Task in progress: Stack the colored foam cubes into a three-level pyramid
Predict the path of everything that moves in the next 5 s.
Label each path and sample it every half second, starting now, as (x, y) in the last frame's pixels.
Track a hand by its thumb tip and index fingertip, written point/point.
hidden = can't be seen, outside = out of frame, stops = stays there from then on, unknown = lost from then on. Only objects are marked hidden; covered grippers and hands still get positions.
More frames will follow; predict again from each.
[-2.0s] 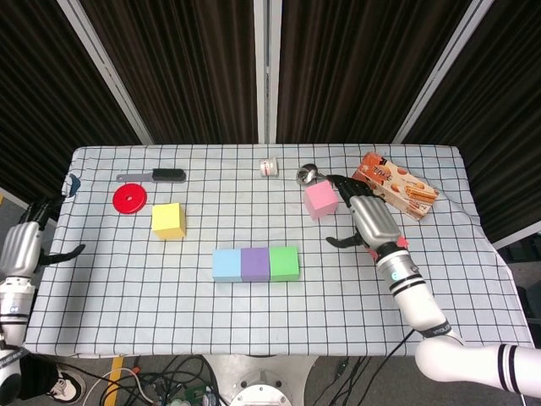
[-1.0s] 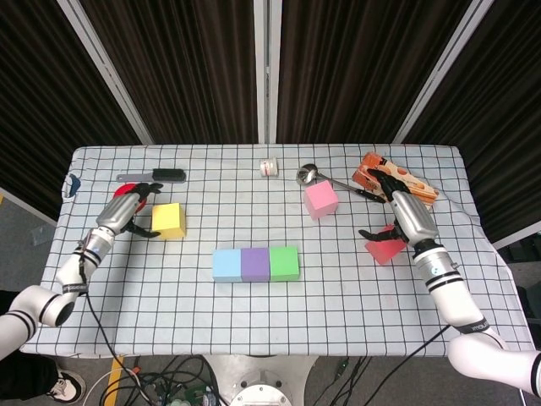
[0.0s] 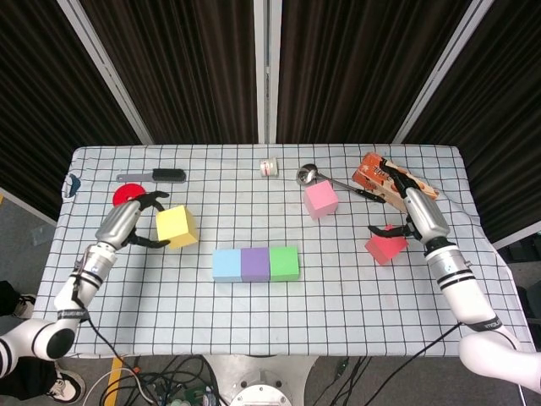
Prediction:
yellow foam cube: (177, 227) (204, 239) (229, 249) (240, 252) (242, 256) (242, 257) (240, 258) stops
left robot hand: (170, 242)/(169, 195) (198, 255)/(196, 206) (222, 266)/(225, 216) (233, 268)/(238, 219) (235, 272)/(244, 223) (234, 272)/(244, 224) (233, 273)/(243, 225) (231, 272)/(241, 224) (230, 272)/(240, 225) (230, 272)/(240, 227) (228, 274)/(241, 229)
right robot hand: (369, 227)/(380, 164) (378, 227)/(393, 166) (378, 227)/(394, 167) (380, 227)/(396, 168) (385, 227)/(402, 168) (386, 227)/(402, 169) (386, 228)/(402, 171) stops

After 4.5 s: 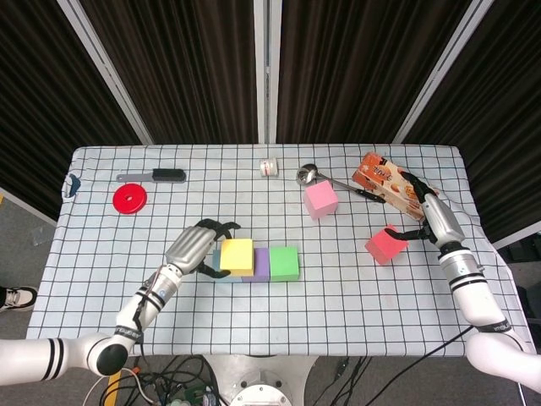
red foam cube: (386, 244) (386, 244) (386, 244) (386, 244) (386, 244) (383, 243) (371, 239) (344, 237) (297, 241) (286, 250) (279, 253)
left robot hand: (230, 272)/(240, 227) (228, 274)/(241, 229) (196, 276)/(204, 229) (120, 256)/(109, 209) (96, 245)/(76, 201) (97, 249)/(78, 205) (95, 250)/(75, 206) (86, 251)/(64, 208) (76, 255)/(52, 212) stops
right robot hand: (385, 229)/(401, 173) (385, 230)/(402, 174) (395, 235)/(407, 178) (412, 251)/(406, 195) (410, 257)/(388, 209) (395, 258)/(373, 211) (377, 251)/(362, 201) (347, 251)/(337, 194) (299, 256)/(284, 199) (287, 265)/(271, 208) (279, 269)/(262, 212)

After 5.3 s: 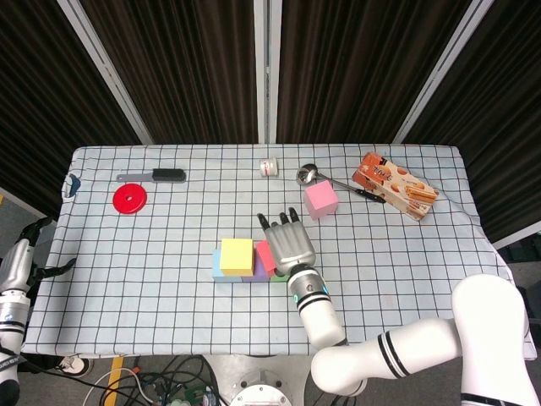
left robot hand: (75, 259)/(52, 219) (76, 260)/(53, 220) (81, 261)/(59, 221) (87, 257)/(63, 216) (88, 256)/(63, 215) (87, 258)/(63, 217) (85, 256)/(59, 216) (86, 256)/(61, 215) (84, 259)/(59, 217) stops
right robot hand: (276, 271)/(259, 214) (276, 271)/(257, 216) (298, 263)/(283, 201) (300, 264)/(281, 206) (296, 267)/(274, 212) (289, 271)/(264, 217) (287, 268)/(265, 213) (293, 265)/(275, 207) (287, 267)/(277, 208) (282, 270)/(276, 210) (279, 271)/(274, 211)

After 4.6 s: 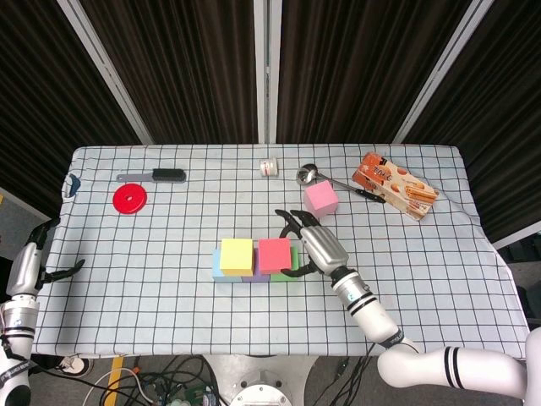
right robot hand: (281, 271)/(276, 211) (278, 271)/(273, 211) (276, 272)/(270, 213) (274, 270)/(270, 211) (273, 270)/(268, 211) (271, 270)/(267, 212) (275, 268)/(268, 210) (309, 247)/(302, 190) (335, 225)/(328, 173) (331, 216)/(320, 170) (320, 210)/(309, 167)

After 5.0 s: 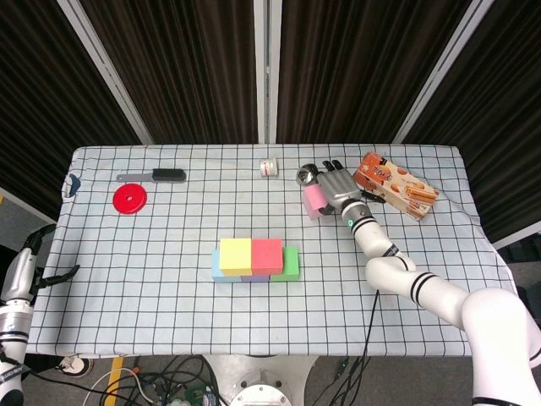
pink foam cube: (320, 200) (320, 207) (332, 232) (330, 238) (330, 240) (330, 240) (330, 240) (331, 236) (332, 221) (307, 209) (279, 222)
left robot hand: (79, 266)/(56, 225) (84, 266)/(61, 224) (85, 266)/(64, 226) (87, 267)/(66, 226) (92, 268)/(72, 226) (95, 269)/(76, 227) (95, 269)/(75, 228) (95, 269)/(76, 228) (96, 267)/(76, 225) stops
right robot hand: (320, 210)/(309, 167) (320, 217)/(308, 167) (328, 242)/(324, 194) (328, 249)/(321, 200) (337, 251)/(320, 204) (343, 252)/(320, 208) (341, 252)/(319, 208) (341, 247)/(321, 201) (343, 233)/(325, 180) (318, 222)/(300, 162) (288, 234)/(268, 176)

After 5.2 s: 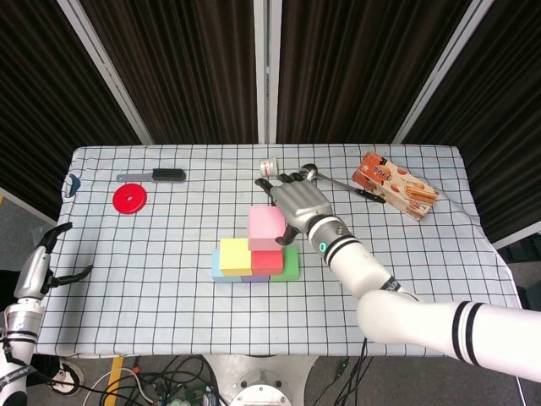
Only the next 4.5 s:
pink foam cube: (267, 228) (262, 233) (253, 241) (248, 244) stops
right robot hand: (276, 239)/(255, 181) (270, 246)/(250, 187) (262, 255)/(241, 196) (255, 258)/(235, 199) (253, 260)/(233, 202) (253, 260)/(233, 203) (254, 260)/(234, 202) (254, 260)/(234, 202) (257, 261)/(236, 202) (261, 259)/(239, 197)

